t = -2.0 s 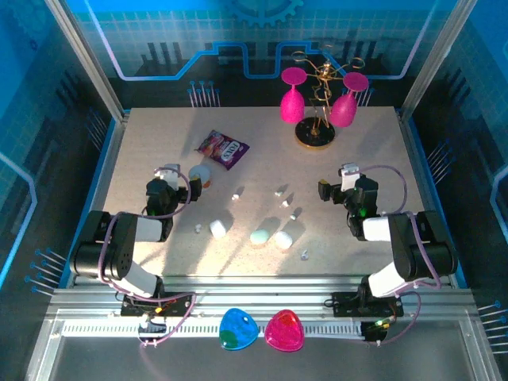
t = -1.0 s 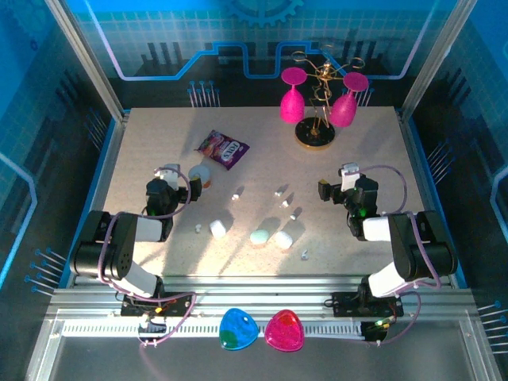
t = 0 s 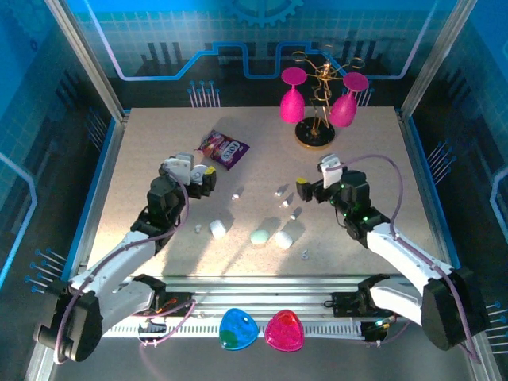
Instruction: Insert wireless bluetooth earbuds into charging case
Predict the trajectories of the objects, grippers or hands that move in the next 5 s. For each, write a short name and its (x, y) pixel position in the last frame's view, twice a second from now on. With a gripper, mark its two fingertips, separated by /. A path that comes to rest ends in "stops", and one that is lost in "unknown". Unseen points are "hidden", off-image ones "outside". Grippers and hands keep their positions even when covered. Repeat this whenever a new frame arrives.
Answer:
white earbud charging case: (283, 240) (283, 240) (283, 240) (283, 240) (284, 239) (284, 230) (281, 211) (275, 220) stops
robot's left gripper: (181, 161)/(210, 168) (193, 171)/(221, 180) (195, 173)/(222, 181) (196, 173)/(223, 182) (197, 173)/(224, 182) (207, 174)/(231, 187) (252, 190)/(260, 217) (270, 210)/(268, 233) (271, 218)/(269, 231) stops
robot's right gripper: (300, 178)/(326, 167) (267, 220)/(286, 199) (275, 241)/(298, 226) (281, 241)/(297, 233) (284, 241)/(293, 236) (285, 232)/(293, 227) (282, 215)/(288, 209) (277, 223)/(281, 216) stops

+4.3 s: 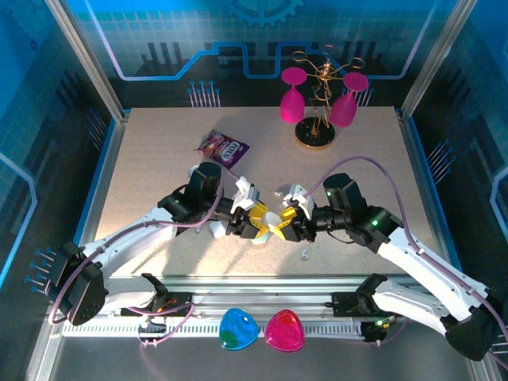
white earbud charging case: (273, 220) (274, 218) (275, 215) (275, 211) (270, 200) (263, 189) (257, 185) (249, 183) (245, 185) stops
robot's left gripper: (271, 218)/(269, 231) (271, 220)/(269, 229) (271, 217)/(270, 226) (273, 213)/(272, 222) (265, 199)/(266, 208) (260, 191)/(261, 200) (256, 188)/(258, 196) (245, 184)/(247, 193) (242, 187)/(245, 196) stops
robot's right gripper: (275, 225)/(279, 218) (276, 225)/(279, 218) (279, 219)/(286, 206) (280, 207)/(290, 193) (291, 192)/(305, 177) (308, 185)/(326, 185) (289, 202)/(306, 204) (243, 194)/(258, 192) (231, 191)/(244, 188) (226, 194)/(237, 191) (229, 201)/(238, 198)

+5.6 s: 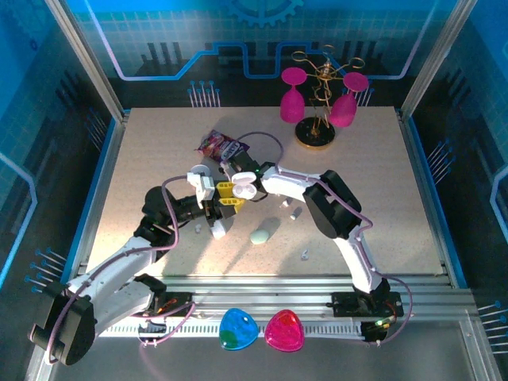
white wireless earbud: hidden hidden hidden hidden hidden hidden hidden (274, 202) (276, 198) (275, 193) (262, 188)
robot's right gripper: (223, 197)/(232, 193) (229, 203)/(238, 199) (233, 195)/(242, 191) (228, 201)/(235, 196) (231, 201)/(235, 198) (231, 202)/(234, 199) (245, 199)/(248, 197) (275, 198)/(276, 198) (279, 200)/(280, 201) (280, 185)/(281, 186) (263, 181)/(264, 180)

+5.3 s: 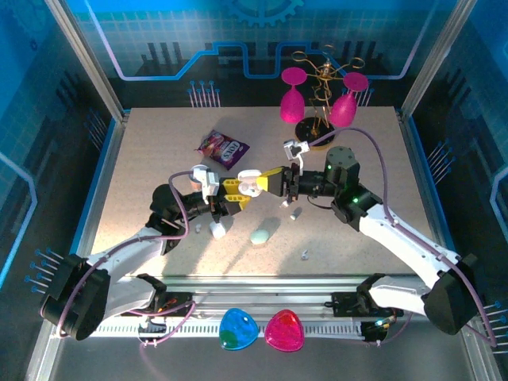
white earbud charging case: (250, 183) (250, 182) (249, 182) (249, 180) (248, 178) (249, 178) (249, 178) (249, 177) (244, 172) (242, 155) (240, 137)
white wireless earbud: (255, 185) (254, 185) (252, 184) (251, 184) (251, 183) (252, 183) (252, 183) (252, 183) (249, 177) (247, 160) (246, 141)
robot's left gripper: (248, 186)/(250, 195) (248, 186)/(250, 195) (247, 184)/(249, 192) (247, 183)/(249, 191) (247, 181)/(249, 190) (246, 181)/(249, 189) (247, 181)/(250, 189) (247, 181)/(249, 189) (241, 176)/(244, 184) (239, 161)/(242, 170) (237, 141)/(242, 149)
robot's right gripper: (259, 177)/(259, 176) (256, 176)/(256, 175) (255, 175)/(256, 174) (255, 177)/(257, 175) (254, 177)/(258, 173) (256, 177)/(263, 170) (256, 181)/(261, 175) (254, 181)/(260, 174) (272, 188)/(279, 182) (242, 208)/(252, 204) (199, 218)/(210, 210)

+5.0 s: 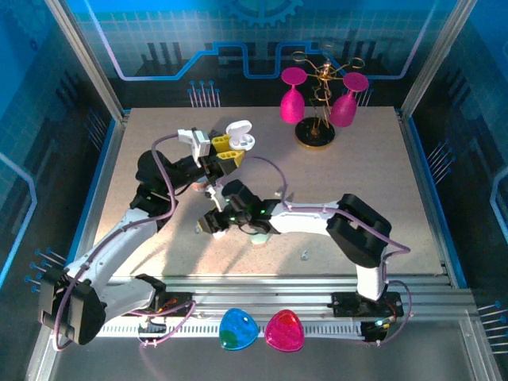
robot's right gripper: (198, 218)/(210, 210) (190, 224)/(201, 215) (193, 226)/(204, 218) (194, 227)/(199, 222) (199, 228)/(204, 223) (230, 217)/(236, 213) (268, 218)/(274, 215) (267, 213)/(281, 208) (268, 216)/(278, 216) (261, 214)/(270, 214) (260, 207)/(270, 206)

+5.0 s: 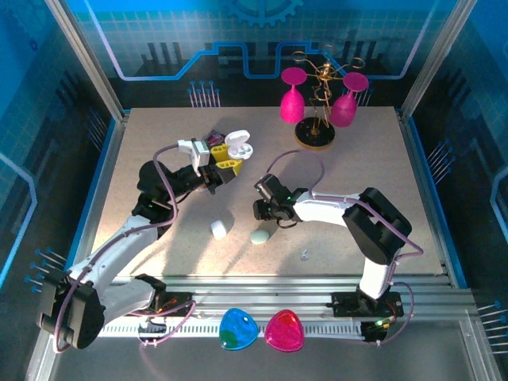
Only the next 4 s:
white earbud charging case: (239, 145) (236, 144) (234, 144) (234, 144) (235, 144) (235, 144) (236, 146) (242, 151) (251, 157)
white wireless earbud: (245, 151) (241, 149) (240, 148) (240, 149) (240, 149) (240, 149) (241, 151) (247, 155) (256, 161)
robot's left gripper: (236, 150)/(240, 158) (233, 149)/(238, 157) (231, 149)/(236, 157) (231, 149)/(236, 157) (231, 149)/(236, 157) (231, 149)/(236, 157) (232, 150)/(237, 158) (239, 155)/(244, 162) (250, 162)/(254, 170)
robot's right gripper: (259, 207)/(270, 207) (258, 203)/(267, 200) (258, 210)/(265, 207) (261, 211)/(267, 208) (261, 212)/(267, 210) (261, 212)/(266, 210) (267, 210)/(271, 209) (271, 187)/(276, 186) (262, 179)/(265, 178)

